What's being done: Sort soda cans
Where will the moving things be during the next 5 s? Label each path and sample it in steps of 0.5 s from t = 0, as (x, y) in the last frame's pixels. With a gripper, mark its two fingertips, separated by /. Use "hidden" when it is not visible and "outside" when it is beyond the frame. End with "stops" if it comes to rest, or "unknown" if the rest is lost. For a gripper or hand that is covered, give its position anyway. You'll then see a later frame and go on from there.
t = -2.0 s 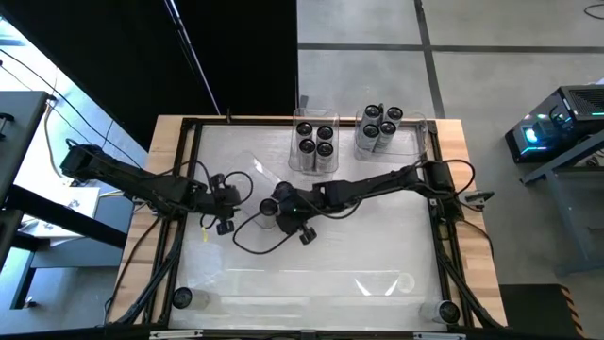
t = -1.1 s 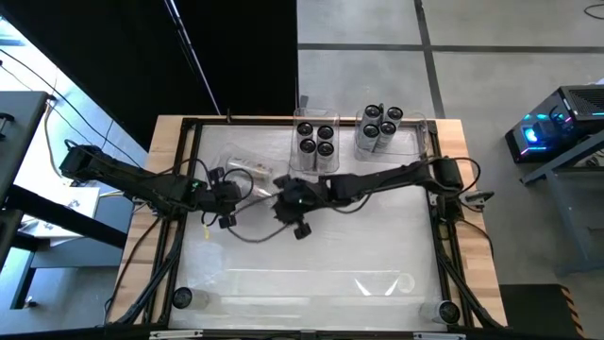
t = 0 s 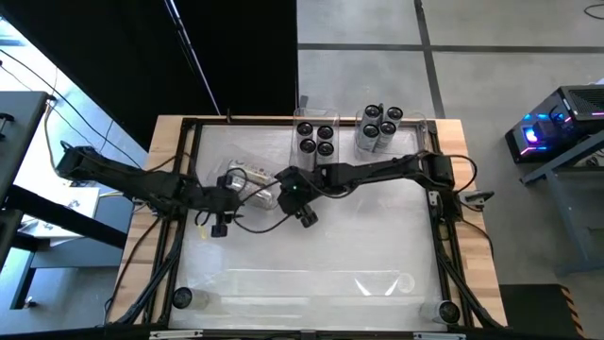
clear plastic bin: (250, 178) (255, 186) (258, 195) (261, 196) (263, 196) (269, 199) (281, 211) (290, 217) (292, 214) stops
silver can with black top: (250, 175) (257, 182) (256, 193) (257, 192) (259, 192) (268, 197) (280, 210) (287, 214) (288, 211) (287, 208) (287, 206)
silver can with black top: (255, 195) (253, 202) (251, 212) (253, 213) (254, 212) (265, 218) (280, 230) (290, 236) (289, 233) stops
robot's left gripper: (244, 205)/(243, 215) (241, 188)/(242, 198) (227, 185)/(231, 193) (226, 170)/(231, 178) (228, 172)/(233, 179) (231, 177)/(237, 184) (241, 188)/(245, 195) (254, 199)/(258, 207) (254, 196)/(258, 204) (254, 196)/(258, 205) (272, 199)/(274, 210)
robot's right gripper: (287, 214)/(280, 202) (280, 238)/(274, 226) (266, 228)/(264, 214) (253, 196)/(258, 178) (257, 195)/(264, 180) (277, 210)/(282, 194) (300, 230)/(304, 213) (303, 228)/(306, 211) (302, 222)/(304, 209) (304, 213)/(308, 199) (290, 214)/(295, 201)

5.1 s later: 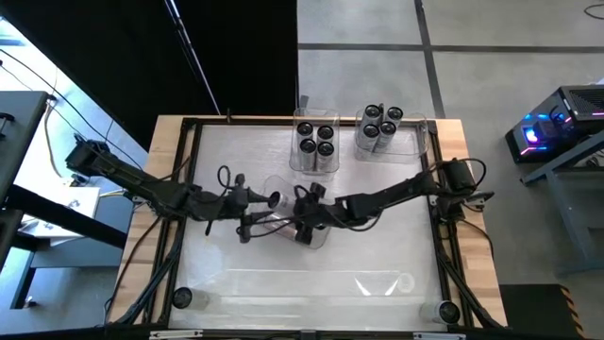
silver can with black top: (287, 205) (282, 202) (277, 200) (275, 200) (269, 206) (278, 210) (301, 193) (306, 195) (306, 195) (307, 198) (309, 201)
robot's left gripper: (272, 202)/(274, 212) (272, 187)/(275, 197) (270, 191)/(271, 202) (261, 191)/(262, 202) (254, 192)/(254, 203) (250, 193)/(250, 204) (267, 190)/(267, 202) (289, 179)/(293, 199) (306, 185)/(307, 207) (307, 190)/(307, 206) (305, 200)/(304, 215)
robot's right gripper: (288, 215)/(293, 201) (280, 210)/(283, 196) (281, 217)/(282, 202) (280, 221)/(280, 205) (275, 220)/(275, 204) (285, 219)/(286, 204) (301, 207)/(305, 192) (302, 208)/(306, 193) (302, 208)/(306, 193) (302, 210)/(306, 194) (305, 220)/(308, 198)

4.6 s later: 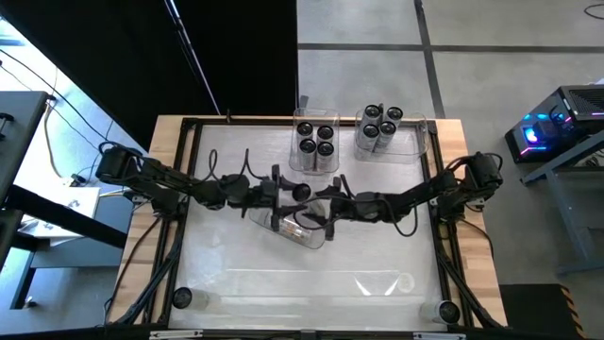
silver can with black top: (307, 198) (309, 202) (312, 206) (314, 207) (315, 207) (317, 206) stops
silver can with black top: (289, 229) (288, 229) (287, 229) (287, 228) (286, 227) (286, 227) (287, 227) (288, 228) (289, 222) (291, 216) (295, 210)
robot's left gripper: (307, 191)/(307, 207) (304, 200)/(304, 215) (310, 201)/(311, 216) (320, 198)/(321, 216) (321, 194)/(321, 215) (294, 185)/(296, 208) (238, 189)/(246, 209) (240, 203)/(247, 221) stops
robot's right gripper: (303, 212)/(306, 196) (307, 219)/(311, 197) (322, 213)/(328, 190) (343, 209)/(353, 187) (336, 216)/(345, 194) (306, 226)/(312, 202) (273, 230)/(277, 207) (274, 225)/(279, 205) (276, 227)/(280, 208) (271, 215)/(275, 200) (273, 204)/(279, 189)

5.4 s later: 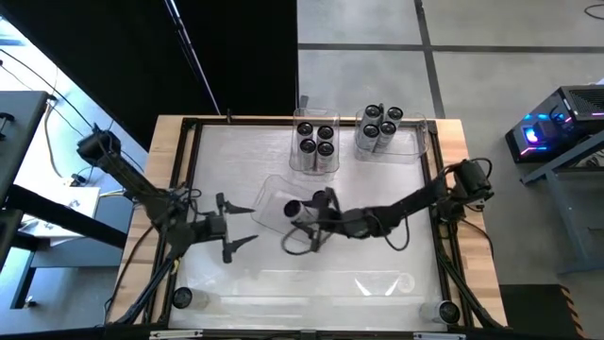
silver can with black top: (300, 214) (301, 212) (298, 211) (298, 211) (298, 211) (297, 215) (300, 219) (311, 224) (316, 230) stops
robot's left gripper: (254, 211)/(258, 234) (279, 203)/(281, 226) (293, 193)/(298, 215) (295, 196)/(299, 216) (297, 201)/(299, 217) (298, 206)/(299, 223) (301, 209)/(301, 227) (317, 216)/(317, 233) (322, 219)/(322, 238) (317, 213)/(316, 234) (294, 202)/(296, 223)
robot's right gripper: (289, 218)/(294, 202) (292, 218)/(297, 202) (289, 218)/(294, 202) (288, 218)/(294, 202) (289, 218)/(295, 201) (293, 226)/(298, 204) (313, 218)/(319, 197) (328, 232)/(331, 209) (326, 227)/(331, 205) (316, 211)/(320, 190) (318, 209)/(318, 190)

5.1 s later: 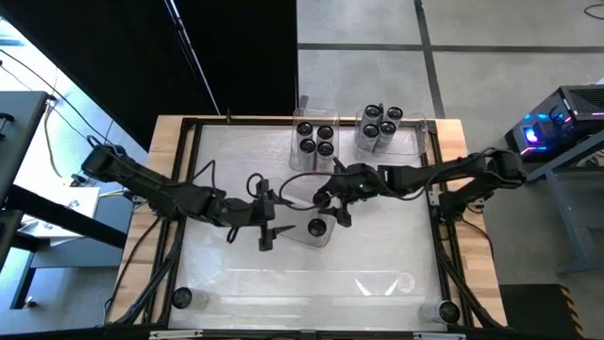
robot's left gripper: (293, 203)/(295, 224) (292, 204)/(295, 225) (292, 204)/(294, 225) (291, 204)/(293, 225) (278, 184)/(284, 205) (257, 164)/(265, 183) (242, 196)/(244, 215) (192, 243)/(195, 261) (171, 285)/(171, 305) (183, 288)/(186, 307) (188, 281)/(195, 299)
robot's right gripper: (318, 211)/(317, 192) (317, 210)/(316, 195) (324, 213)/(324, 198) (326, 211)/(327, 189) (315, 204)/(314, 178) (301, 188)/(302, 162) (295, 207)/(290, 181) (294, 218)/(290, 191) stops

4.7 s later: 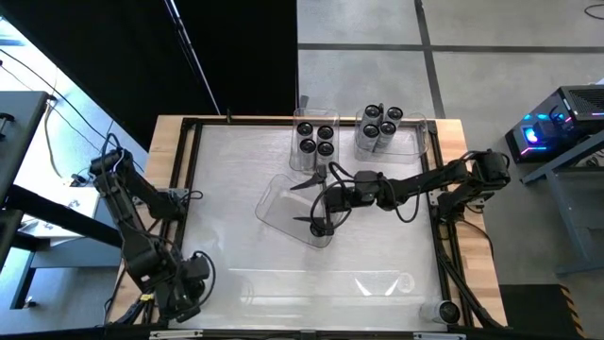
silver can with black top: (191, 298) (191, 298) (192, 302) (192, 304) (196, 306) (197, 307) (198, 307) (201, 300) (213, 269) (241, 223) (272, 181)
robot's left gripper: (187, 284)/(193, 302) (187, 287)/(193, 306) (180, 297)/(186, 315) (184, 303)/(189, 323) (188, 303)/(193, 323) (189, 299)/(195, 323) (189, 295)/(196, 319) (192, 296)/(198, 315) (199, 274)/(205, 290) (240, 208)/(244, 226) (278, 179)/(278, 195)
robot's right gripper: (293, 217)/(290, 189) (293, 217)/(290, 189) (293, 216)/(291, 189) (293, 216)/(291, 189) (293, 216)/(291, 189) (293, 216)/(291, 189) (293, 217)/(291, 189) (293, 217)/(290, 190) (294, 213)/(293, 186) (327, 211)/(328, 186) (344, 222)/(345, 198)

